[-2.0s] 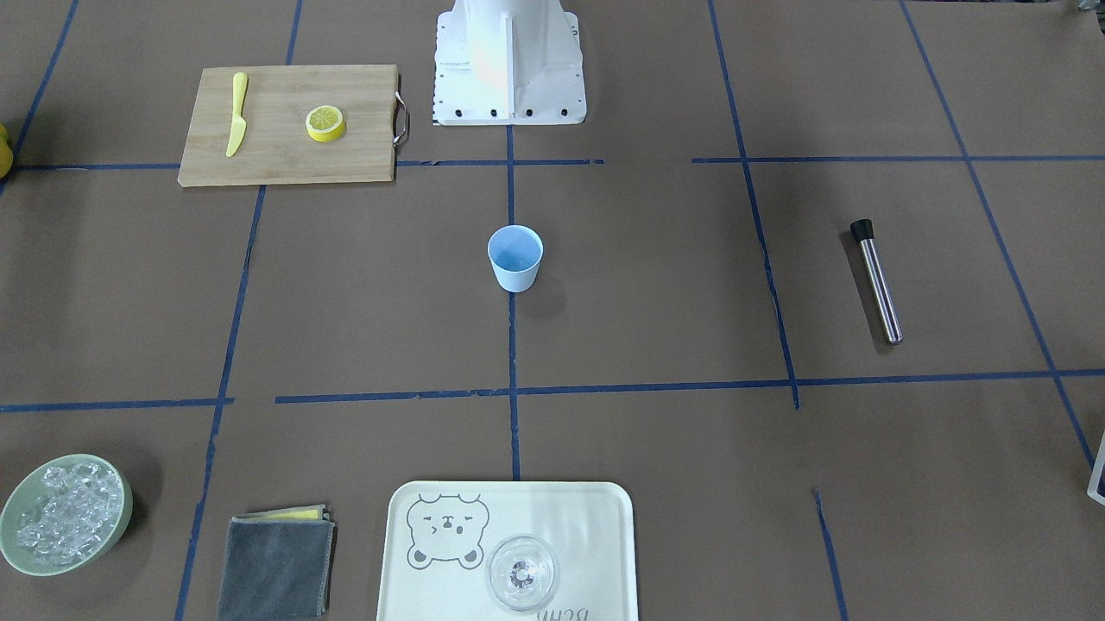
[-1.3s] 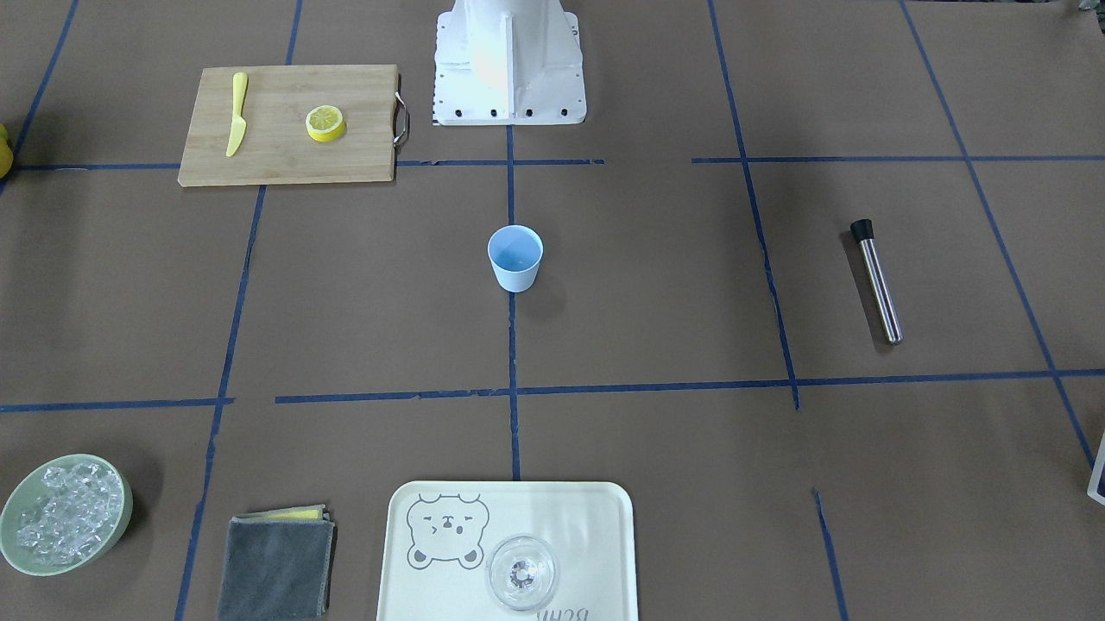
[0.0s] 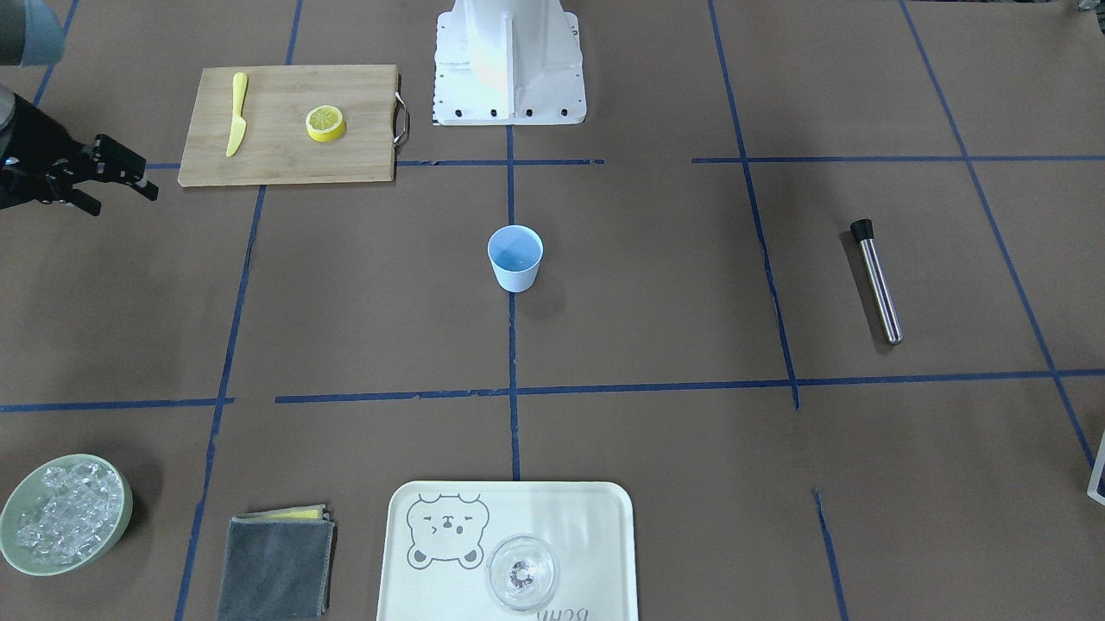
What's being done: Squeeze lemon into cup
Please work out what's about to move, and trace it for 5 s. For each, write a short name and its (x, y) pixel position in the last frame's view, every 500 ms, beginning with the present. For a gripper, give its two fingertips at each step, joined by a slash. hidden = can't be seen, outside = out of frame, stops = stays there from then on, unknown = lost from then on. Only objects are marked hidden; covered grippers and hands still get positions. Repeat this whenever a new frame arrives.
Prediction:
robot's right gripper: (151, 197)/(97, 211) (289, 135)/(238, 145) (333, 113)/(280, 117) (345, 113)/(293, 115) (353, 121)/(303, 122) (350, 125)/(301, 125) (345, 127)/(308, 127) (345, 125)/(310, 125) (339, 116)/(310, 116) (338, 115)/(309, 115) (359, 117)/(330, 118)

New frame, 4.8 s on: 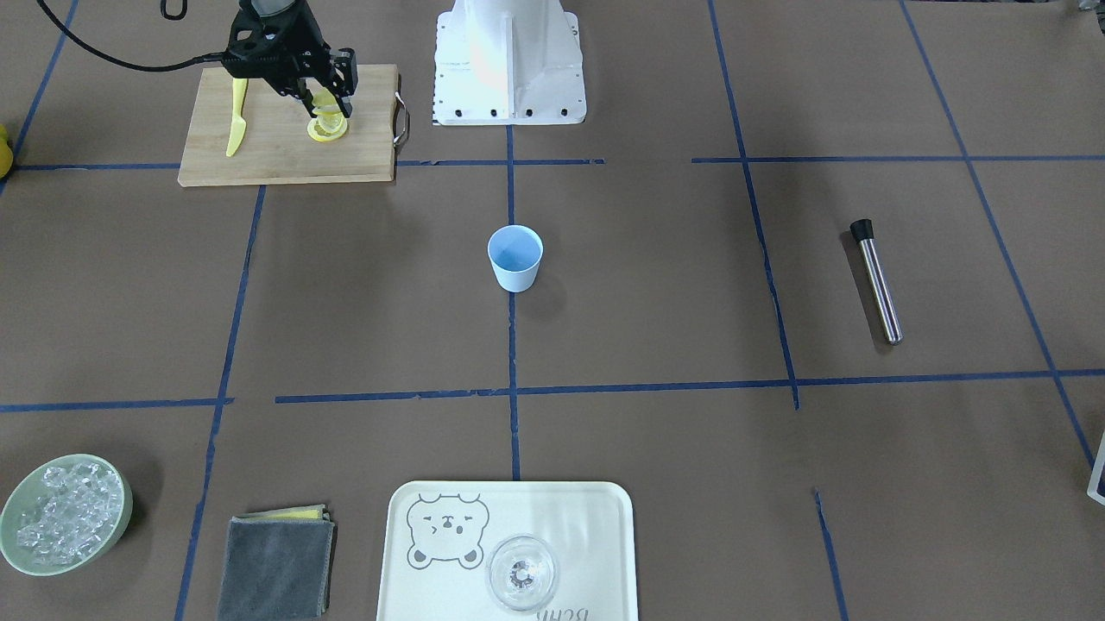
lemon slice: (326, 109) (379, 140) (431, 172) (480, 204) (509, 237) (512, 248) (514, 260) stops
robot's left gripper: outside outside outside outside outside outside outside/(1093, 197) (1051, 245)/(993, 227) (965, 268)/(909, 262) (925, 297)/(871, 295) (913, 305)/(864, 304)
robot's right gripper: (348, 115)/(318, 115) (389, 132)/(359, 133) (446, 167)/(414, 166) (505, 209)/(471, 207) (529, 242)/(496, 239) (532, 243)/(490, 240) (526, 237)/(472, 234) (411, 246)/(353, 249) (279, 266)/(217, 274) (231, 269)/(167, 277) (222, 263)/(155, 271)

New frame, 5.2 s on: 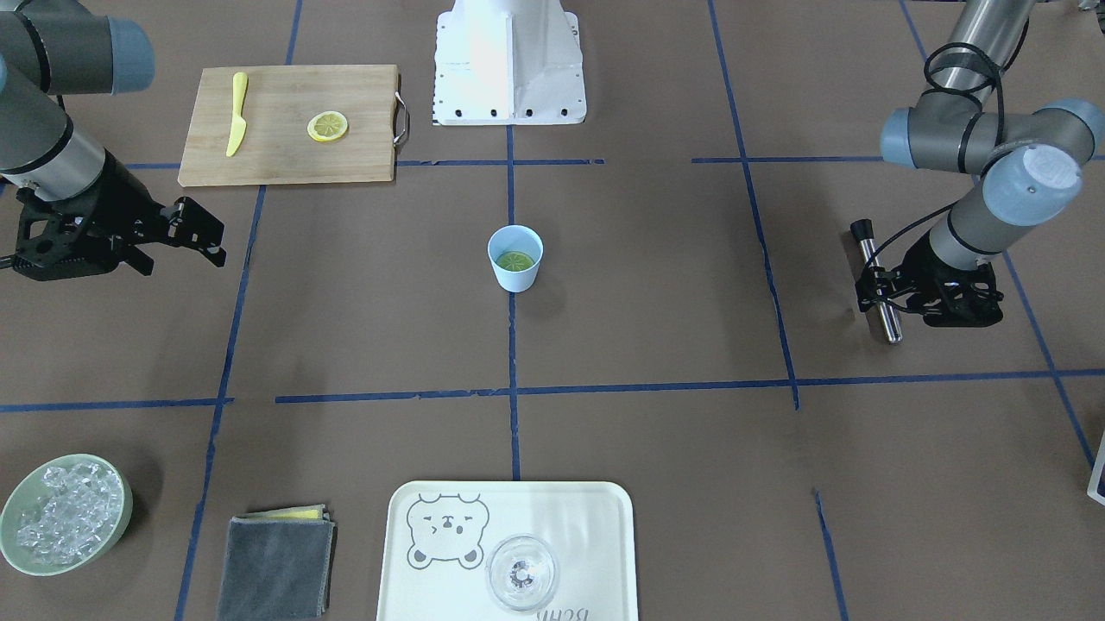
steel muddler with black tip: (877, 281) (879, 281) (859, 268) (800, 252) (699, 233) (597, 214) (528, 207) (520, 222) (513, 237) (506, 244) (498, 224)
robot's left gripper: (907, 308)/(861, 308) (891, 311)/(871, 311) (881, 306)/(864, 305) (801, 280)/(782, 273) (633, 233)/(613, 219) (547, 207)/(526, 192) (532, 216)/(510, 205) (519, 232)/(497, 222) (513, 248)/(492, 239) (511, 259)/(491, 251) (510, 259)/(490, 251)
robot's right gripper: (221, 261)/(154, 269) (222, 259)/(155, 267) (223, 254)/(156, 262) (212, 235)/(144, 245) (180, 215)/(111, 225) (137, 205)/(67, 213) (110, 206)/(39, 210) stops

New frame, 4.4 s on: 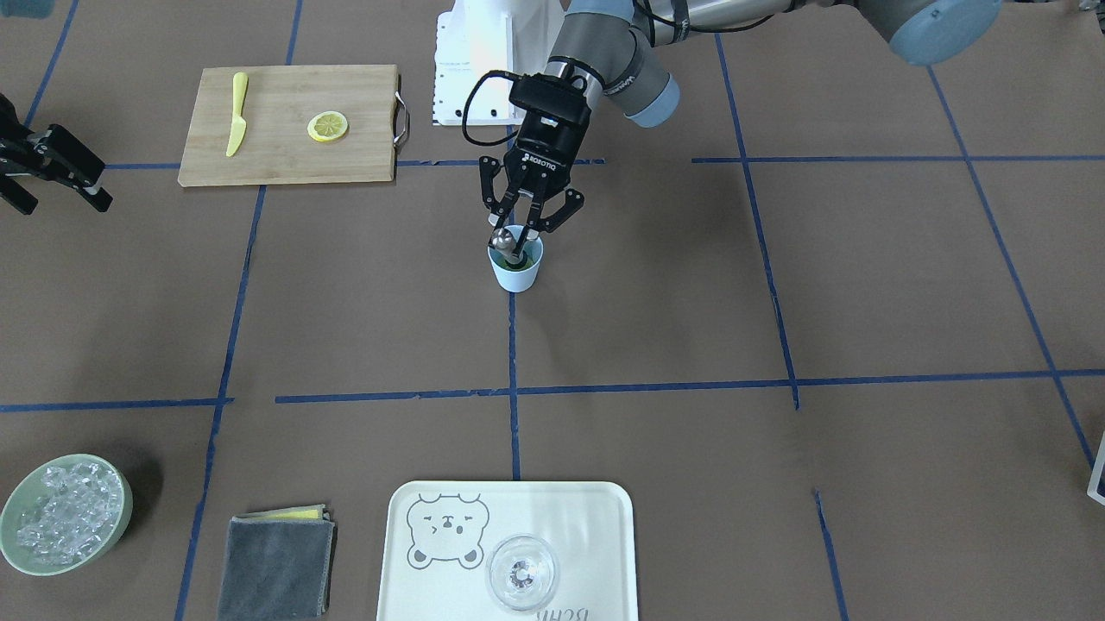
steel muddler with black tip: (508, 248) (500, 228) (492, 208) (506, 198) (629, 239) (751, 279) (840, 302) (864, 291) (888, 280) (900, 275) (900, 276)
robot's left gripper: (511, 258)/(491, 250) (510, 259)/(490, 251) (494, 229)/(474, 219) (490, 200)/(468, 188) (610, 274)/(589, 265) (772, 315)/(750, 309) (869, 308)/(847, 307) (907, 303)/(887, 302) (914, 305)/(894, 306) stops
robot's right gripper: (105, 206)/(36, 209) (105, 206)/(36, 208) (105, 205)/(36, 208) (87, 201)/(20, 200) (72, 198)/(6, 194) (69, 216)/(3, 214) (75, 220)/(12, 223) stops

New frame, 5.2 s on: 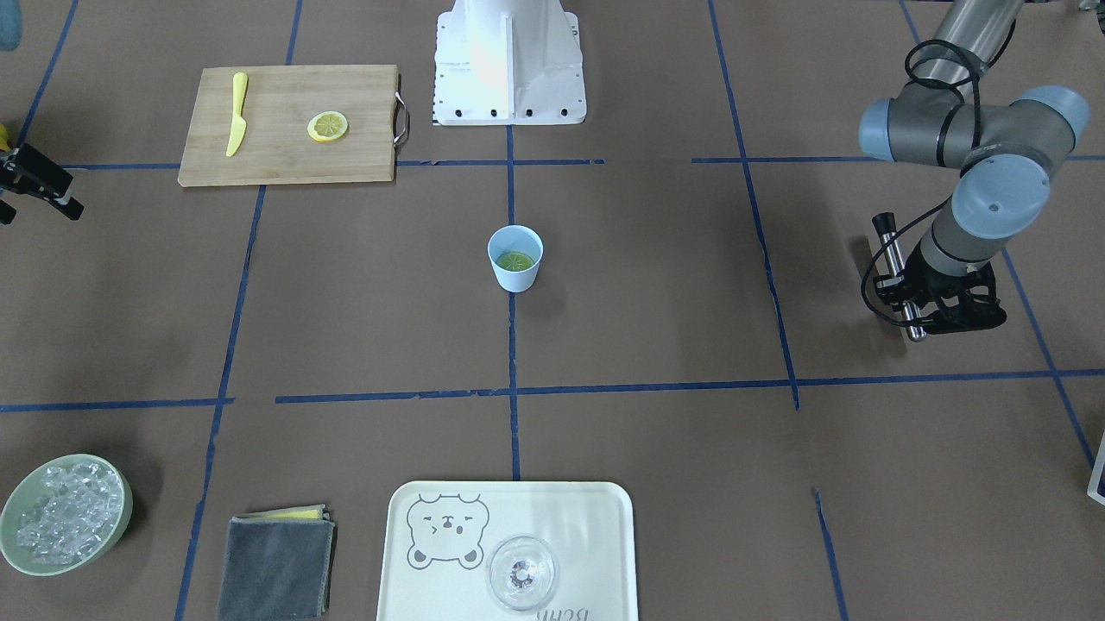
robot's left gripper: (914, 306)/(895, 308) (915, 306)/(896, 308) (916, 306)/(895, 308) (918, 306)/(891, 308) (980, 303)/(919, 303) outside/(1080, 272) outside outside outside stops
robot's right gripper: (77, 214)/(15, 218) (77, 214)/(15, 218) (80, 211)/(18, 216) (83, 208)/(22, 214) (58, 212)/outside outside outside outside outside stops

